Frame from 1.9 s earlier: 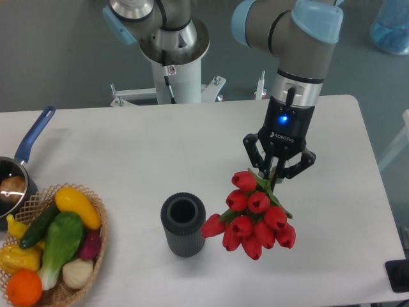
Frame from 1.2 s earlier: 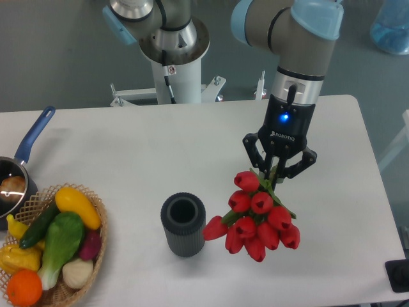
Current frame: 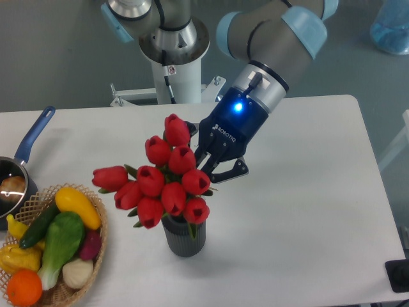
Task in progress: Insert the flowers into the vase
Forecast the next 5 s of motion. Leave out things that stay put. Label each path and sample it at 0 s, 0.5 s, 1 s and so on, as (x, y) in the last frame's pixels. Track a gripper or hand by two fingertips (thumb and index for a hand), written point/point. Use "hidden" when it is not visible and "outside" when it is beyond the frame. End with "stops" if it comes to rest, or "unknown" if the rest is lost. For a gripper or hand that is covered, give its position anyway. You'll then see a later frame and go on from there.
red tulip bouquet: (164, 177) (179, 163) (178, 160) (172, 160) (168, 163) (165, 165) (164, 170) (169, 179) (172, 188) (173, 197) (164, 205)
gripper: (184, 195)/(176, 188) (191, 188)/(183, 181) (187, 190)/(180, 182) (184, 193)/(177, 186) (180, 194)/(173, 186) (176, 194)/(169, 186) (175, 196)/(167, 187) (179, 202)/(172, 194) (182, 208)/(174, 199) (183, 213)/(175, 203) (182, 214)/(174, 205)

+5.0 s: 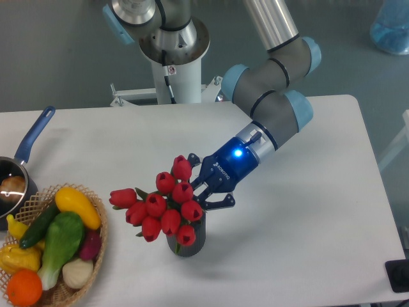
red tulip bouquet: (164, 205) (158, 205) (155, 205) (154, 204) (153, 203) (155, 200) (157, 203) (164, 207) (171, 210) (182, 212) (182, 210)
gripper: (182, 214)/(174, 205) (179, 216)/(172, 206) (178, 216)/(171, 207) (177, 216)/(170, 207) (177, 216)/(169, 206) (180, 218)/(169, 203) (182, 218)/(169, 201) (185, 219)/(169, 200) (191, 220)/(171, 196) (198, 219)/(173, 191) (197, 216)/(170, 185)

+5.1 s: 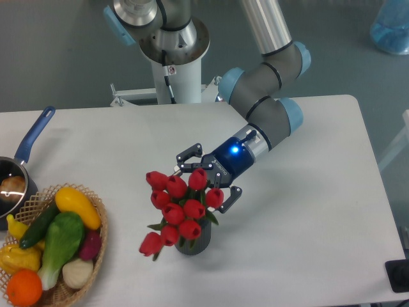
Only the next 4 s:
red tulip bouquet: (181, 209) (194, 207) (201, 210) (199, 211) (199, 210) (198, 214) (197, 223) (201, 231) (201, 231)
dark grey ribbed vase: (191, 224) (190, 225) (190, 229) (188, 230) (188, 230) (188, 232) (188, 238) (191, 244) (191, 244)
human hand: outside (189, 293)/(201, 288) (181, 268)/(222, 254) (175, 256)/(214, 249) (178, 254)/(215, 246) (178, 256)/(216, 247) (178, 262)/(219, 249) (189, 279)/(226, 257) outside
gripper: (196, 214)/(169, 183) (205, 211)/(177, 181) (211, 208)/(183, 179) (214, 208)/(186, 181) (249, 203)/(219, 180) (304, 179)/(268, 162) (373, 120)/(332, 114) outside/(371, 44) outside/(385, 5)

